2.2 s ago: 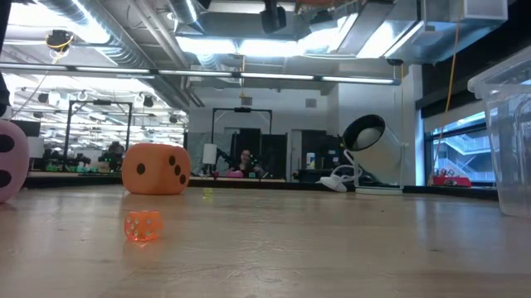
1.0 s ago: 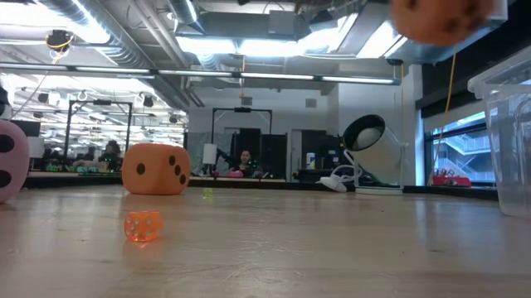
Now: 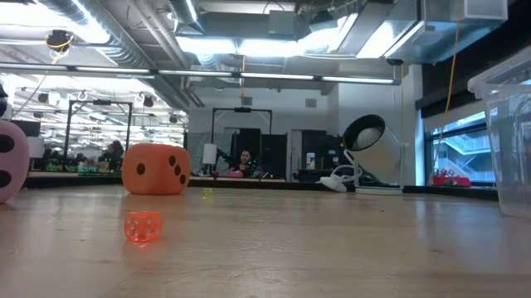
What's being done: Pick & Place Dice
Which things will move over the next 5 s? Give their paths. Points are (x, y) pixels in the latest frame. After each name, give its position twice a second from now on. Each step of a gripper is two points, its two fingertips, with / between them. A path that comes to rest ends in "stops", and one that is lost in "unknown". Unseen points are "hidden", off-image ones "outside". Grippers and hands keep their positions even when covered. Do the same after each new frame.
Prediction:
clear plastic bin: (509, 132) (511, 131) (510, 129) (505, 127) (500, 124) stops
robot's left gripper: outside outside outside outside outside outside (220, 3)/outside (221, 14)/outside (207, 71)/(196, 43) (187, 90)/(162, 63) (147, 128)/(91, 108)

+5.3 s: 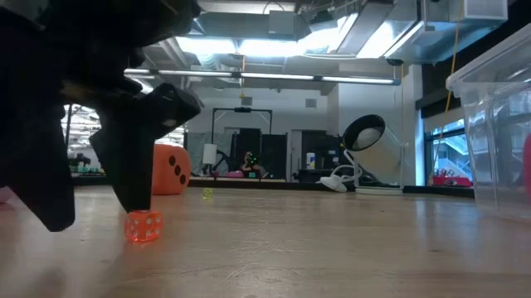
small translucent orange die: (143, 226) (142, 228) (143, 228) (180, 194) (237, 141) hidden hidden hidden hidden hidden hidden
robot's left gripper: (156, 170)/(101, 161) (179, 168)/(133, 161) (181, 189)/(141, 188) (191, 184)/(189, 184) (278, 28)/(278, 27) outside outside outside outside outside outside

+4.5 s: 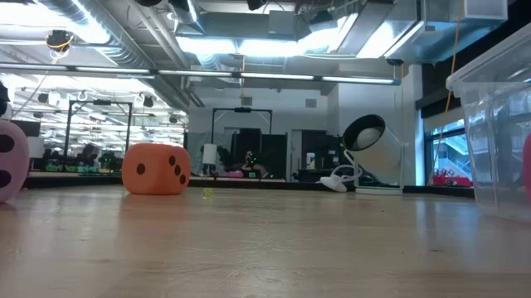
robot's left gripper: outside outside outside outside (236, 50)/(237, 40) (179, 104)/(180, 103) (161, 129)/(165, 128) (163, 148)/(167, 147) (161, 149)/(166, 148) (158, 157)/(163, 156) (154, 173)/(159, 173)

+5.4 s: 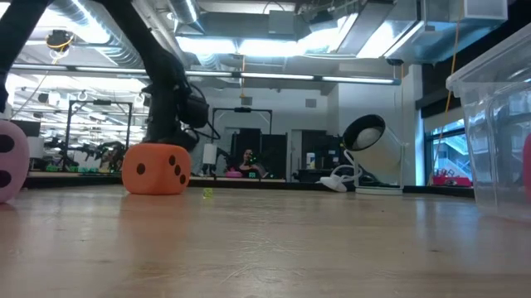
robot's left gripper: (150, 183)/(156, 183) (152, 179)/(158, 179) (152, 179)/(155, 179) (149, 184)/(152, 185) (154, 185)/(157, 186) (157, 185)/(158, 185) (148, 184)/(148, 184) (163, 145)/(164, 145) (191, 39)/(191, 39) outside outside
robot's right gripper: outside outside outside outside outside outside outside outside (494, 39)/(515, 57) outside outside

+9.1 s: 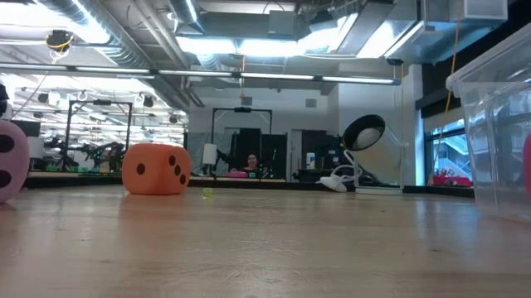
large pink foam die: (529, 165) (529, 165) (529, 165) (529, 165) (526, 167) (524, 169) (522, 171) (521, 171) stops
robot's left gripper: outside outside outside (187, 23)/(188, 10) (156, 36)/(156, 28) (157, 35)/(156, 27) (155, 35)/(155, 27) (153, 38)/(153, 31) (154, 39)/(154, 32) (154, 39)/(154, 33) (151, 38)/(150, 30)
robot's right gripper: outside outside outside outside outside outside outside outside outside (529, 54)/outside outside

